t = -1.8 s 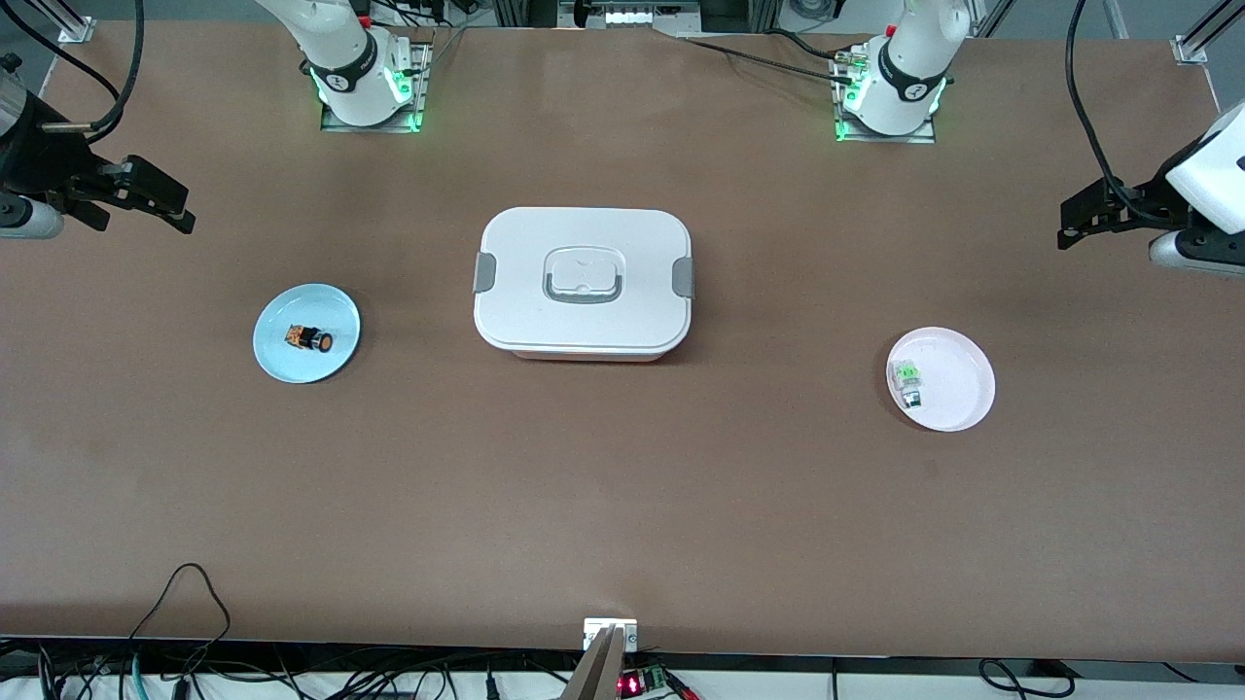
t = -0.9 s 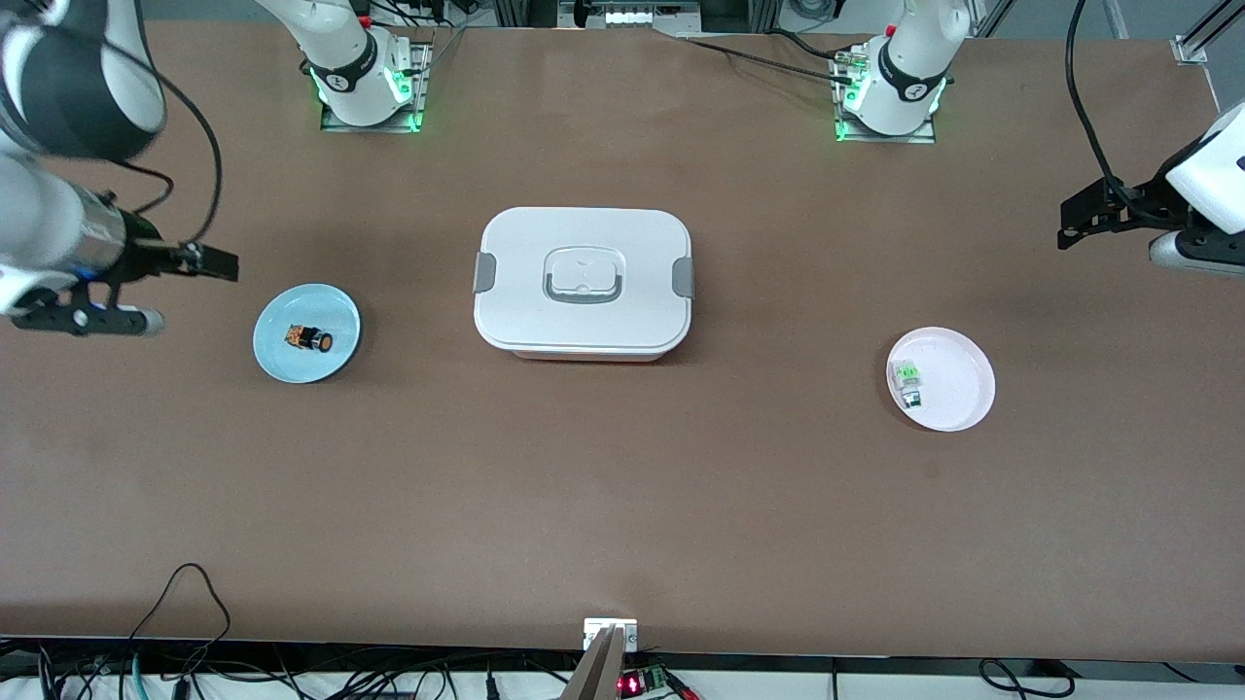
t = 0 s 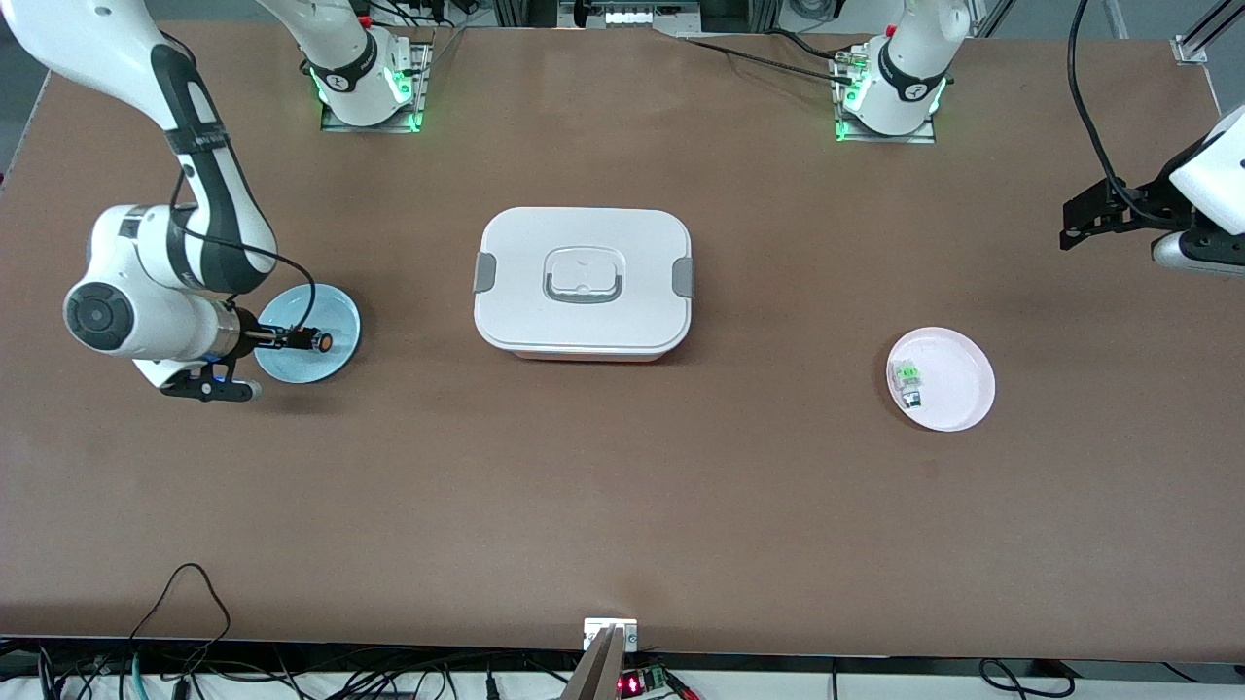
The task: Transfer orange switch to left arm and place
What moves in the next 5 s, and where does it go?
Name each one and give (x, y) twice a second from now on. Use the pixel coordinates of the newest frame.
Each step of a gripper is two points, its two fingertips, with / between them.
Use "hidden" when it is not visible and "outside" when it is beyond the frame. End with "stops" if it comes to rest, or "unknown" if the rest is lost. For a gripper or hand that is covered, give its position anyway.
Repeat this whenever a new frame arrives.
orange and black switch: (309, 338) (309, 338) (309, 338) (309, 338) (305, 344) (322, 343) (408, 329) (530, 293) (634, 256) (705, 227) (736, 213)
robot's left gripper: (1064, 242)/(1148, 252) (1056, 241)/(1139, 253) (1064, 242)/(1148, 252) (1046, 244)/(1125, 257) (1019, 242)/(1090, 259) (987, 226)/(1051, 244) (926, 198)/(970, 223) (871, 190)/(890, 212) (835, 210)/(830, 220) (776, 226)/(770, 230) (766, 233)/(760, 235)
robot's right gripper: (249, 336)/(302, 342) (270, 341)/(320, 346) (277, 338)/(327, 342) (287, 339)/(325, 342) (281, 353)/(319, 347) (306, 356)/(339, 334) (396, 357)/(422, 318) (513, 329)/(536, 279) (650, 283)/(675, 228) (723, 246)/(751, 192) (723, 247)/(752, 194)

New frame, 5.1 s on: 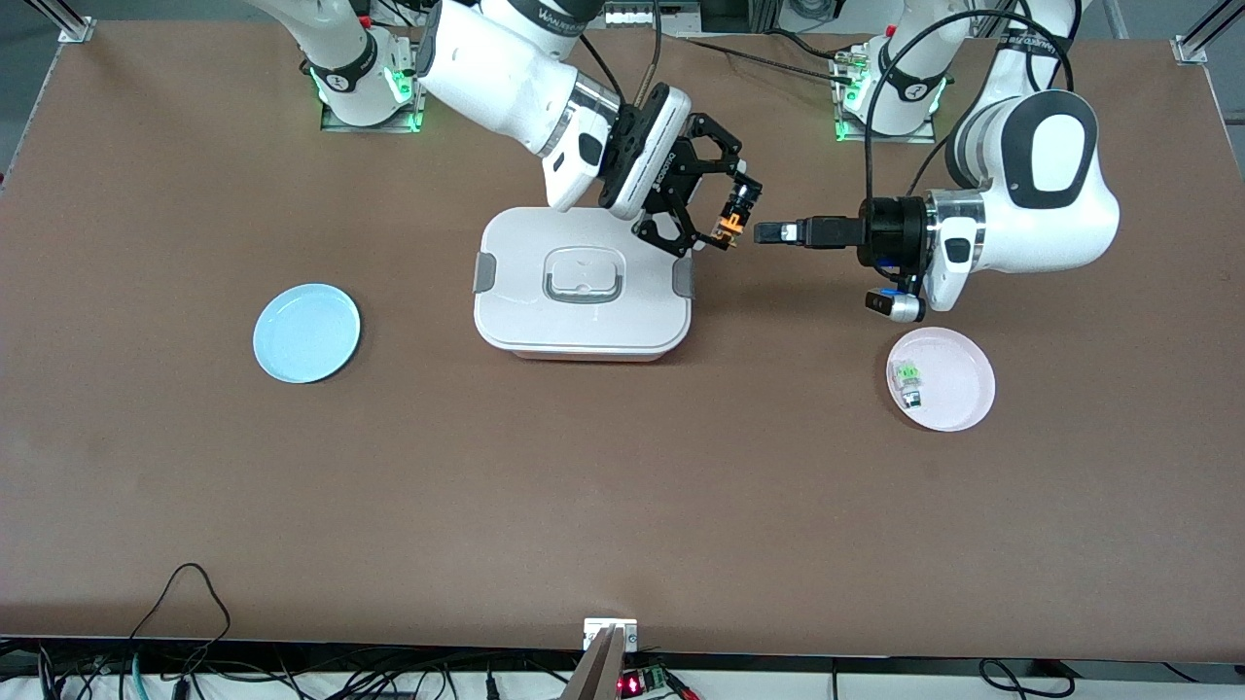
orange and black switch: (737, 212) (744, 203) (745, 202) (745, 202) (750, 202) (802, 229) (858, 254) (899, 281) (921, 314) (942, 347) (953, 364)
robot's left gripper: (760, 234)/(755, 235) (745, 232)/(741, 231) (738, 231)/(736, 230) (736, 230)/(735, 230) (743, 231)/(741, 231) (791, 260)/(791, 259) (838, 271)/(849, 273) (915, 311)/(936, 313) (944, 365)/(967, 368) (945, 378)/(967, 380) (943, 378)/(965, 380)
robot's right gripper: (726, 245)/(755, 192) (735, 237)/(765, 184) (735, 237)/(765, 184) (735, 237)/(765, 184) (726, 241)/(767, 171) (717, 242)/(757, 174) (575, 299)/(611, 241) (390, 320)/(433, 274) (242, 303)/(304, 267) (204, 284)/(274, 256) (186, 283)/(258, 261)

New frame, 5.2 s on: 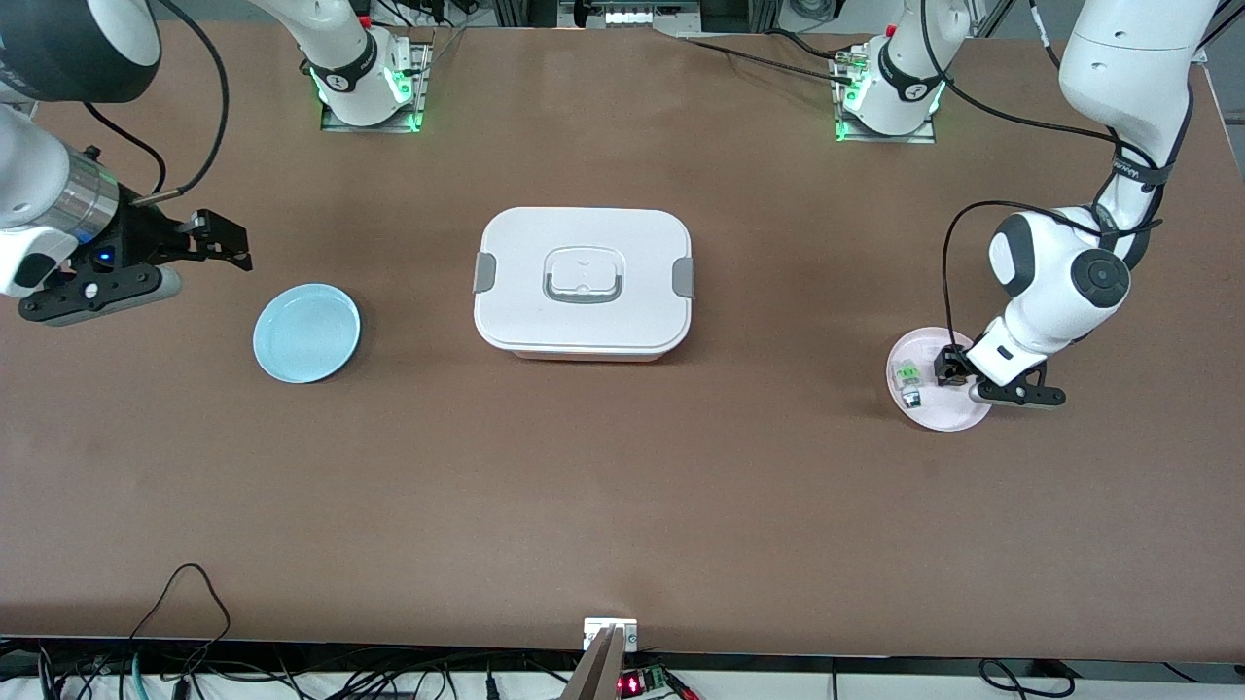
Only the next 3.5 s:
robot's left gripper: (942, 382)/(976, 385) (988, 358)/(1044, 360) (1043, 289)/(1110, 295) (1094, 226)/(1172, 235) (1085, 218)/(1162, 229) (1079, 216)/(1163, 229) (1076, 221)/(1161, 233) (1073, 226)/(1156, 233)
robot's right gripper: (171, 283)/(243, 264) (150, 269)/(224, 256) (137, 242)/(213, 237) (131, 238)/(207, 241) stops

